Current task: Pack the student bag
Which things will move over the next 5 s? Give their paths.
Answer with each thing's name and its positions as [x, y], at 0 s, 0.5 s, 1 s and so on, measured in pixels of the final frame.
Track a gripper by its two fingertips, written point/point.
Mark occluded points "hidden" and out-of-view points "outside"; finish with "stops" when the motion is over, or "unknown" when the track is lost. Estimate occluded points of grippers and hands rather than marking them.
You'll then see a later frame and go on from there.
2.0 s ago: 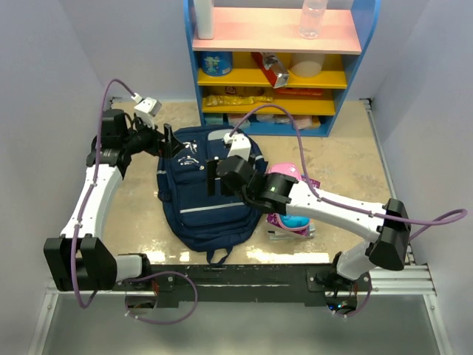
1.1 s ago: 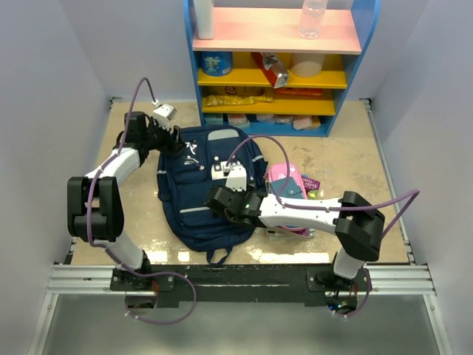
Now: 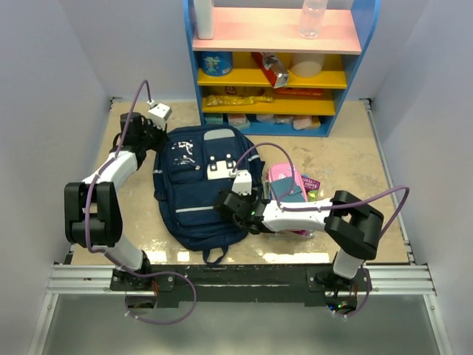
navy blue backpack: [205, 187] [185, 189] stops
left gripper: [166, 143]/[166, 138] [150, 153]/[151, 147] [173, 172]/[179, 163] [189, 186]/[199, 176] [187, 190]/[198, 180] [186, 191]/[197, 181] [186, 190]/[194, 183] [186, 189]/[191, 184] [185, 188]/[188, 184] [185, 188]/[188, 184] [181, 187]/[187, 182]
right gripper: [219, 200]/[218, 210] [203, 197]/[204, 205] [211, 188]/[212, 197] [214, 183]/[216, 191] [214, 182]/[215, 190] [215, 181]/[216, 189] [213, 181]/[216, 190] [215, 180]/[219, 199] [211, 169]/[223, 195] [211, 197]/[221, 205] [216, 201]/[224, 211]

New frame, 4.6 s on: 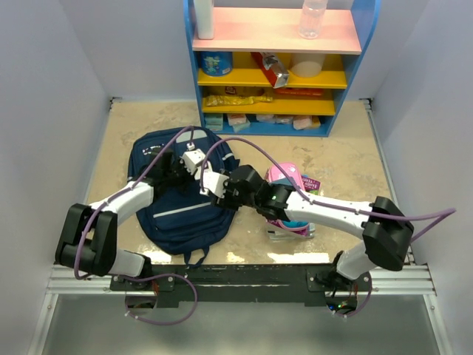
navy blue backpack: [183, 190] [183, 190] [182, 190] [180, 189] [181, 189] [182, 189] [185, 188] [188, 183] stops
left gripper: [184, 188]/[188, 184] [180, 187]/[186, 181] [177, 187]/[186, 179] [177, 188]/[186, 179] [179, 186]/[187, 179] [191, 181]/[200, 173] [202, 176]/[210, 170] [205, 170]/[213, 165] [197, 165]/[205, 158] [181, 161]/[191, 151] [198, 201]/[210, 192]
right gripper: [212, 198]/[223, 206] [217, 202]/[225, 211] [220, 203]/[225, 213] [218, 200]/[223, 209] [219, 200]/[223, 207] [220, 200]/[223, 206] [218, 205]/[221, 210] [211, 214]/[214, 219] [205, 208]/[210, 218] [211, 171]/[220, 193] [216, 156]/[221, 177]

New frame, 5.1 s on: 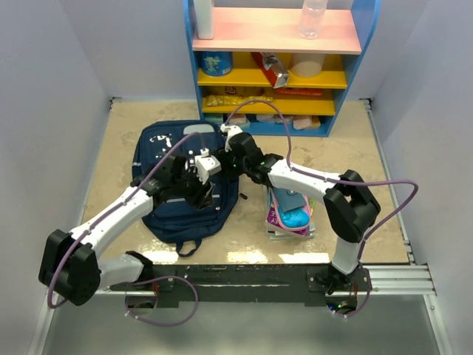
left gripper: [202, 208]/[214, 199] [206, 216]/[220, 208] [209, 219]/[221, 211] [211, 219]/[221, 212] [214, 218]/[222, 213] [212, 215]/[217, 212] [209, 212]/[213, 209] [206, 213]/[211, 210] [202, 207]/[207, 204] [194, 202]/[199, 199] [186, 200]/[190, 197]
right gripper: [220, 154]/[225, 175] [224, 151]/[229, 175] [225, 152]/[229, 177] [226, 153]/[229, 179] [225, 156]/[228, 181] [225, 160]/[227, 184] [221, 171]/[223, 190] [219, 176]/[221, 191] [217, 174]/[219, 185] [219, 173]/[221, 182] [225, 172]/[227, 179]

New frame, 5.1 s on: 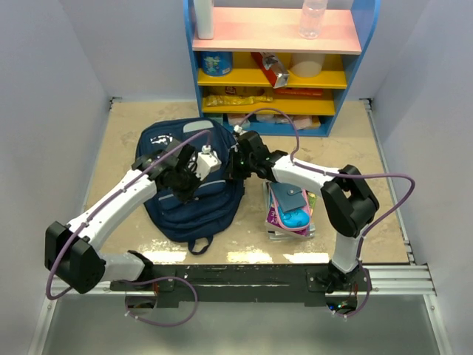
navy blue backpack: [191, 179] [201, 180] [202, 180] [202, 181] [201, 181] [199, 182] [190, 184] [182, 185] [179, 184] stops
left gripper: [183, 200]/[188, 197] [155, 221]/[161, 218] [171, 207]/[179, 201] [182, 197]/[193, 189] [176, 191]/[185, 183] [170, 190]/[179, 183] [165, 197]/[174, 190] [167, 202]/[178, 193] [177, 205]/[190, 191] [186, 207]/[201, 190] [187, 209]/[203, 191]
right gripper: [229, 172]/[231, 178] [240, 171]/[242, 178] [239, 154]/[238, 173] [237, 151]/[233, 179] [230, 168]/[228, 197] [228, 178]/[226, 207] [227, 177]/[224, 205] [225, 172]/[221, 199] [225, 169]/[219, 195] [225, 167]/[218, 191] [223, 174]/[216, 195]

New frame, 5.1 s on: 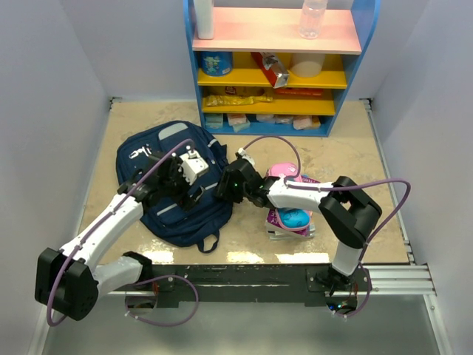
navy blue backpack: [177, 183] [173, 183] [169, 181] [168, 181] [163, 177] [161, 175] [163, 176] [165, 177] stops
left gripper: [187, 209]/[203, 192] [187, 212]/[203, 195] [187, 212]/[202, 196] [186, 212]/[198, 199] [181, 206]/[188, 198] [178, 201]/[182, 196] [178, 194]/[183, 190] stops
right gripper: [222, 176]/[216, 196] [219, 179]/[213, 194] [212, 183]/[208, 191] [206, 183]/[205, 189] [207, 179]/[206, 184] [208, 178]/[208, 183] [204, 192]/[205, 198] [207, 191]/[208, 201] [219, 168]/[217, 195] [251, 170]/[244, 197] [283, 172]/[272, 200]

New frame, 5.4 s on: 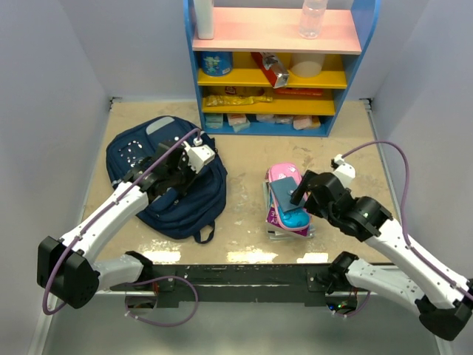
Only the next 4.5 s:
teal wallet: [287, 193] [286, 193] [285, 194] [283, 193] [259, 184] [233, 187] [244, 197] [252, 201] hidden [252, 201]
left gripper: [181, 192]/[186, 188] [181, 192]/[186, 188] [181, 192]/[186, 188] [181, 192]/[186, 188] [182, 190]/[186, 186] [183, 189]/[187, 184] [183, 189]/[187, 184] [180, 191]/[184, 186] [171, 193]/[175, 188] [169, 193]/[173, 189]
right gripper: [307, 173]/[293, 202] [301, 180]/[292, 199] [295, 188]/[290, 197] [296, 193]/[294, 197] [272, 181]/[271, 184] [244, 177]/[243, 180] [240, 157]/[233, 175] [222, 172]/[221, 201] [215, 189]/[223, 214] [217, 190]/[228, 210]

